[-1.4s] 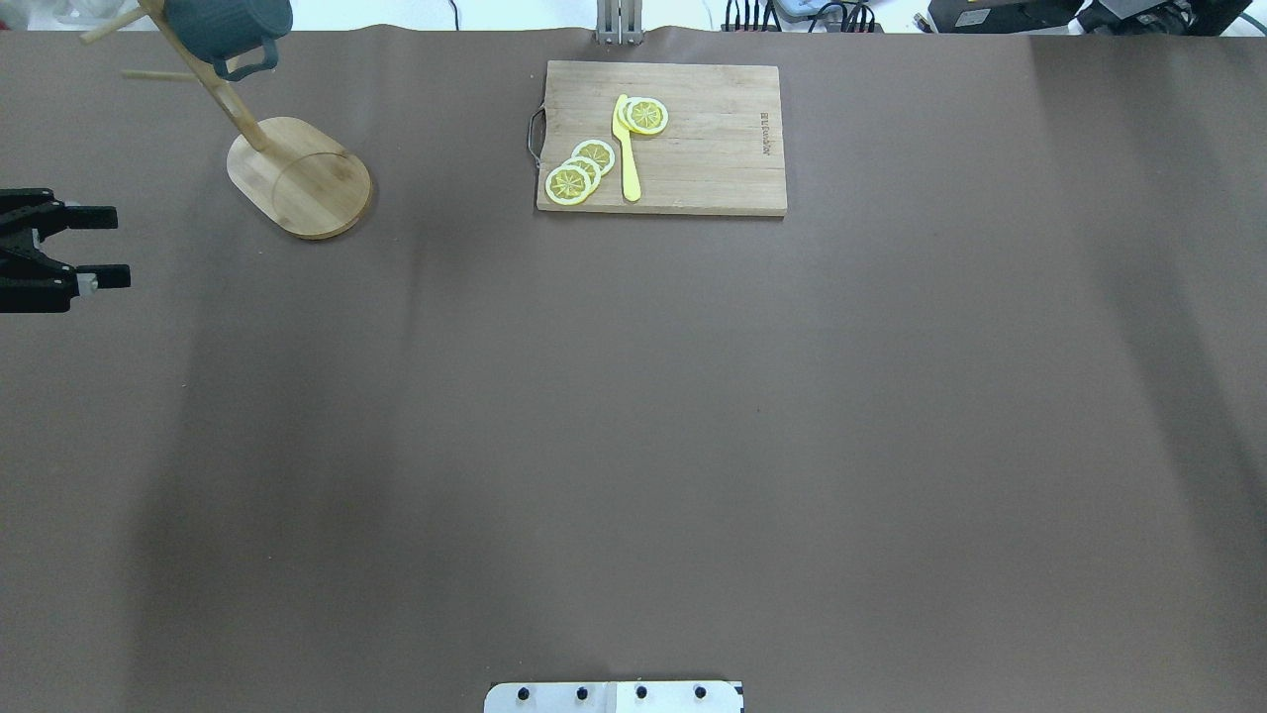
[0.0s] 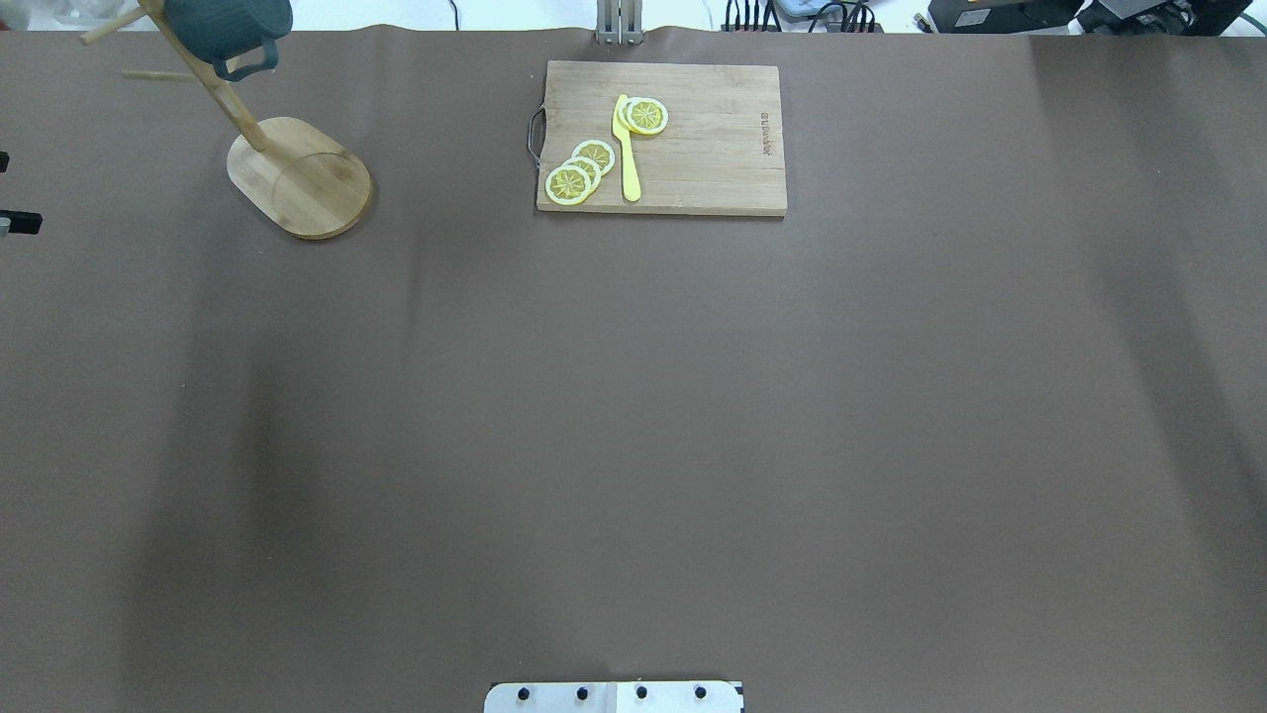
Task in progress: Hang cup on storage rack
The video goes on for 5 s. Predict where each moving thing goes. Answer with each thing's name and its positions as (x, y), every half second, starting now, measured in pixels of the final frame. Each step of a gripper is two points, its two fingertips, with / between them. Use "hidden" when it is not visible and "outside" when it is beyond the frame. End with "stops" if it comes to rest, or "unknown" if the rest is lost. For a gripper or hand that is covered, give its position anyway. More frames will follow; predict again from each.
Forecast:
robot's left gripper: outside/(30, 223) outside outside outside outside outside outside outside stops

